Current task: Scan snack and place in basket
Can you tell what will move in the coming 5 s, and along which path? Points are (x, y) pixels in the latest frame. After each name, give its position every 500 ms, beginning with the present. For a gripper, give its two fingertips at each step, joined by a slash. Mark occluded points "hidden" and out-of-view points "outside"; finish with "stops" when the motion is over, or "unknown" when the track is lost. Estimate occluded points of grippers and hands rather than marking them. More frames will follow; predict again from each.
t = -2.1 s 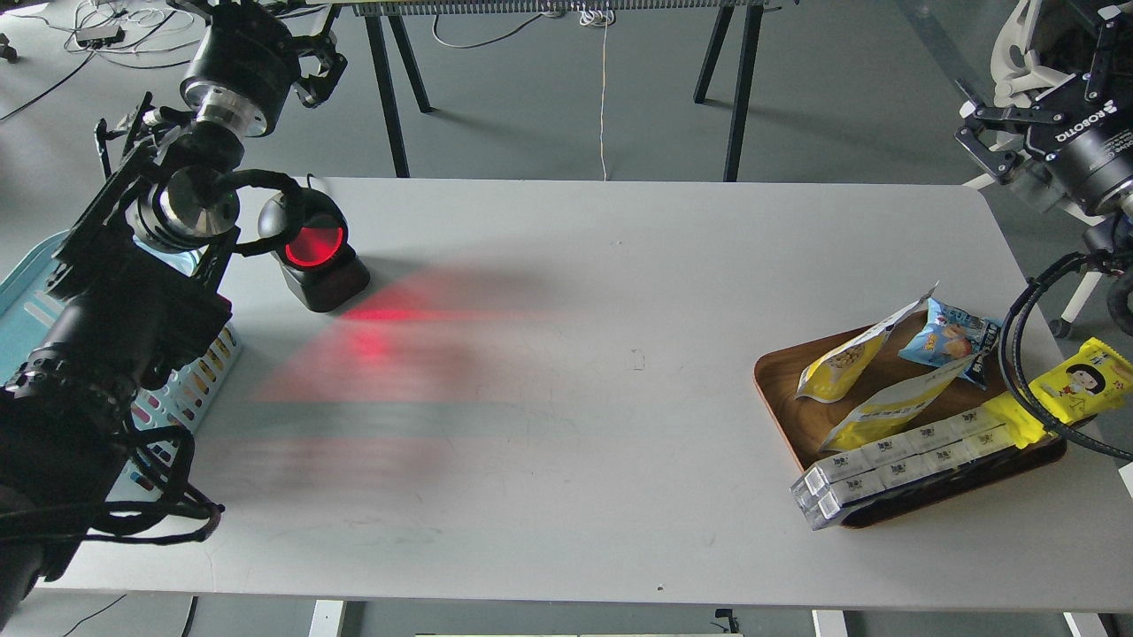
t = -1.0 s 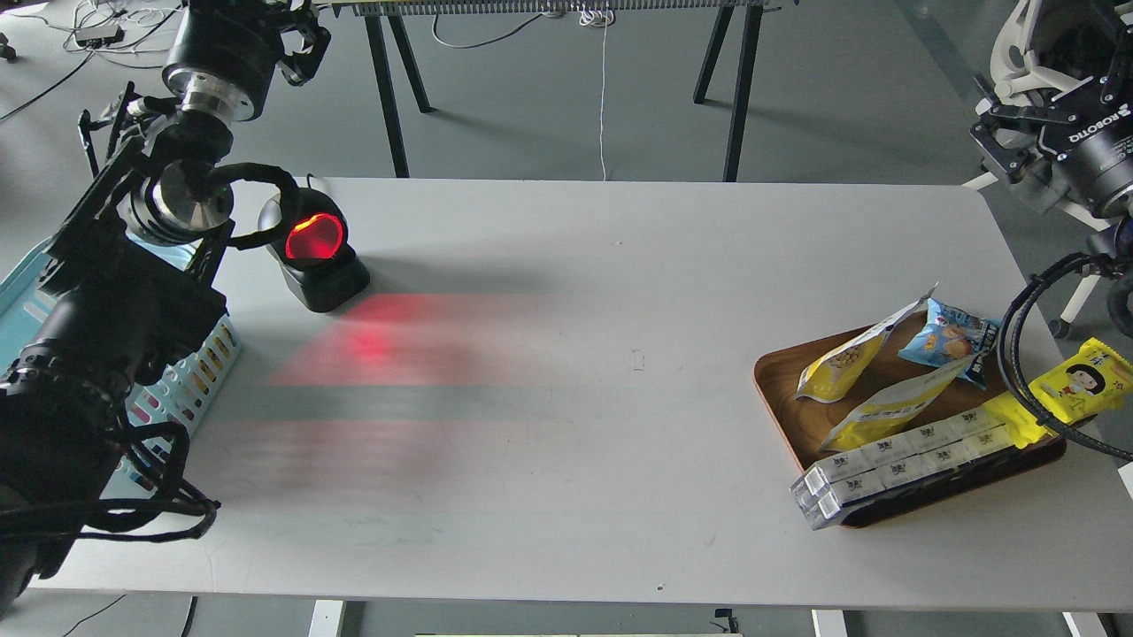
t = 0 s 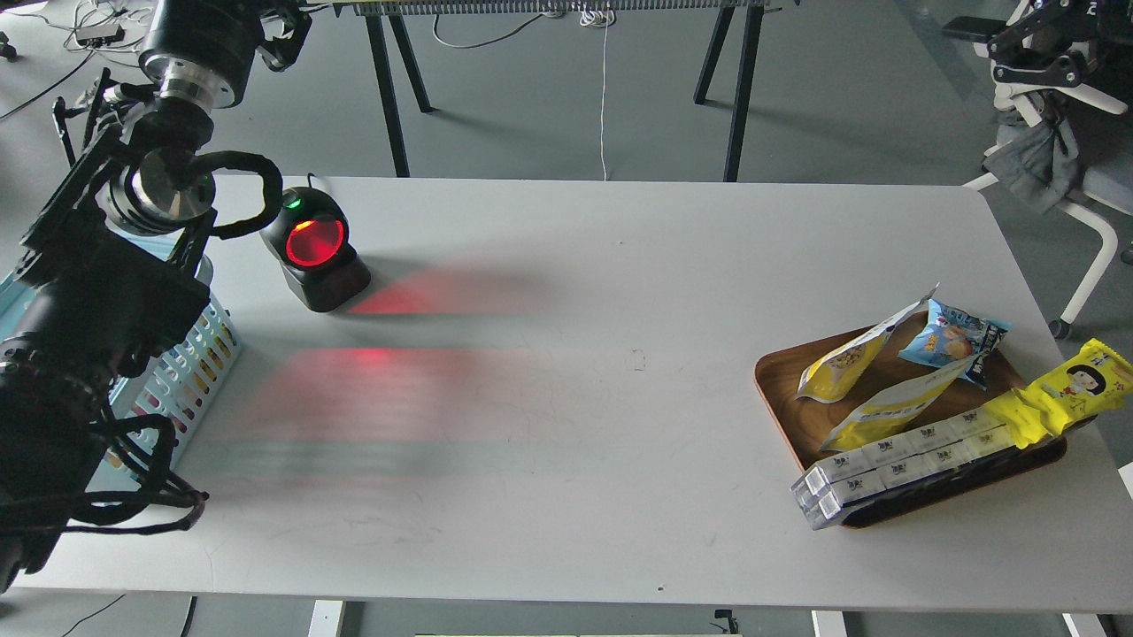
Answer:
yellow and white snack pouch: (857, 356) (857, 356) (857, 356) (857, 356) (856, 356) (845, 330) (809, 238) (672, 230) (557, 295) (537, 308) (518, 321)
robot's right gripper: outside/(941, 34) (935, 128)/(1002, 198) (894, 241)/(951, 314) (868, 283)/(907, 342) (864, 327)/(874, 342) (858, 316)/(858, 316) (855, 178)/(855, 178) (677, 169)/(677, 170) (523, 304)/(523, 305) (517, 271)/(540, 312) (507, 206)/(542, 279)

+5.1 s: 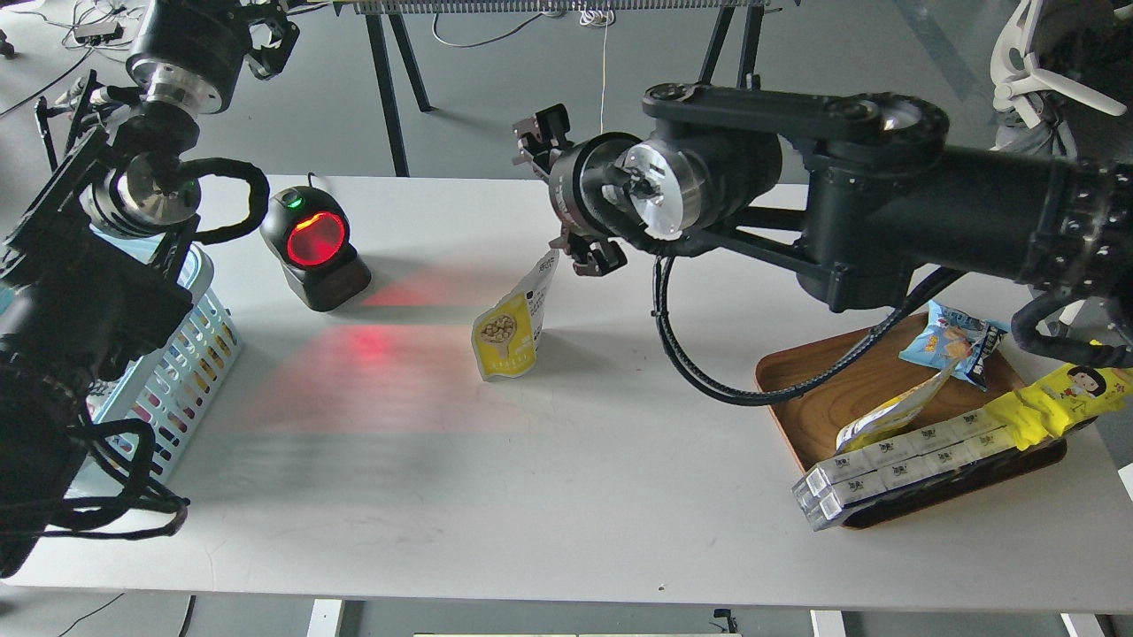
yellow and white snack pouch: (513, 324) (513, 324) (513, 324) (513, 324) (513, 324) (513, 324) (511, 323) (518, 302) (564, 244) (599, 216) (521, 203)
robot's left gripper: outside outside (297, 118)/(232, 105) (496, 222)/(427, 180) (533, 312)/(468, 263) (525, 295)/(501, 279) (507, 293)/(507, 293) (492, 295)/(492, 295) (549, 219)/(549, 219) (569, 178)/(569, 178) (472, 165)/(472, 165)
robot's right gripper: (534, 158)/(563, 238) outside/(794, 73) (999, 58)/(919, 130) (1069, 49)/(975, 114) (1043, 62)/(953, 124) (1040, 65)/(951, 127) (1040, 65)/(950, 127) (1040, 65)/(951, 127) (1041, 57)/(951, 120) stops

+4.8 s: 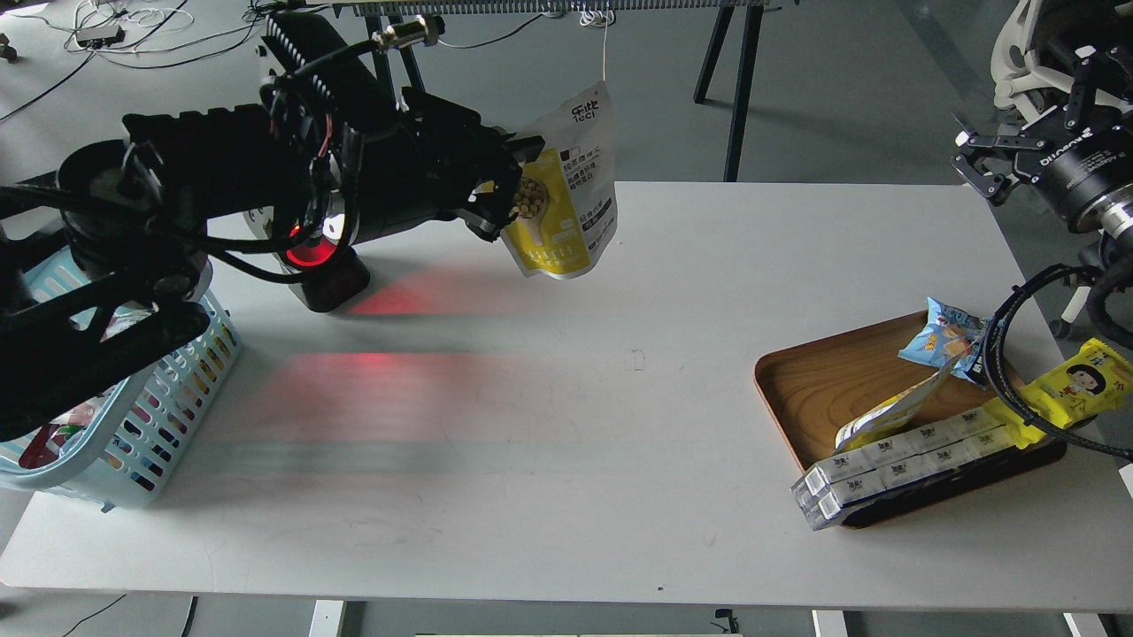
yellow and white snack pouch: (559, 188) (454, 232) (420, 245) (401, 245) (346, 191) (135, 178) (32, 338) (30, 386) (88, 421) stops
robot's left gripper: (517, 152)/(517, 152) (419, 204)/(419, 204) (381, 238)/(381, 238) (380, 239)/(380, 239) (306, 160)/(306, 160) (74, 116)/(74, 116) outside outside outside outside outside
robot's right gripper: (1042, 54)/(952, 117) (1043, 54)/(952, 118) (1042, 55)/(952, 118) (1042, 54)/(951, 118) (1042, 54)/(951, 118) (1039, 45)/(948, 110) (1031, 47)/(942, 111) (1010, 52)/(923, 116) (1010, 50)/(923, 114) (1019, 7)/(927, 76) (1022, 1)/(929, 72)

